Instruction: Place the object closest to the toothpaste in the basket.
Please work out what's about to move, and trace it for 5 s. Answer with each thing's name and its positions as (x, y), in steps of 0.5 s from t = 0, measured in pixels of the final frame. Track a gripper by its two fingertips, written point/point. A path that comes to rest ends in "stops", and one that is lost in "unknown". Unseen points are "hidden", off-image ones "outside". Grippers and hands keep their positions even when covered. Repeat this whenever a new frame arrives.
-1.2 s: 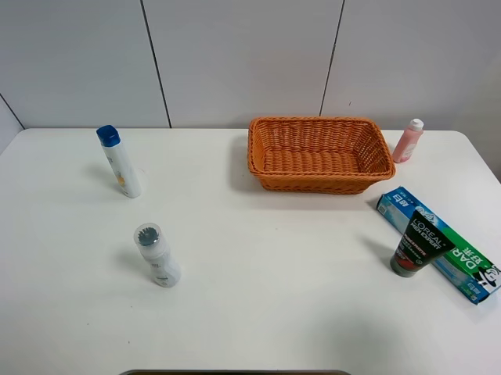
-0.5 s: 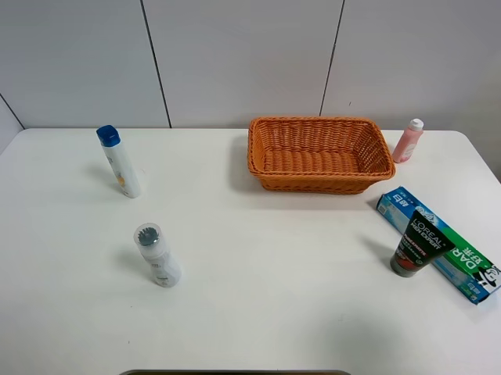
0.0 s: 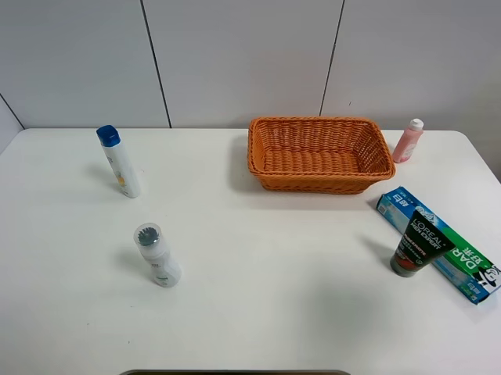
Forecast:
black L'Oreal face wash tube: (419, 245) (419, 245) (419, 245) (419, 245) (418, 246) (417, 247) (416, 248) (416, 248) (423, 233) (426, 217) (419, 180)
black robot gripper: outside outside outside (415, 237)/(461, 221) (414, 240)/(447, 227) (414, 242)/(434, 232) (415, 245)/(423, 238) (415, 245)/(423, 238) (422, 230)/(430, 223) (428, 213)/(435, 207) (422, 175)/(429, 169)

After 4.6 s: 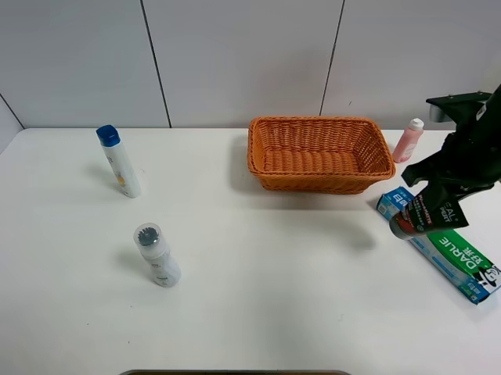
black L'Oreal face wash tube: (427, 213) (415, 167) (392, 160) (369, 155) (349, 151) (343, 148) stops
black robot gripper: (429, 209)/(436, 202) (419, 161)/(426, 156) (395, 156)/(402, 151) (371, 152)/(377, 148) (351, 150)/(359, 147) (346, 149)/(366, 145) (348, 128)/(375, 130) outside outside outside outside

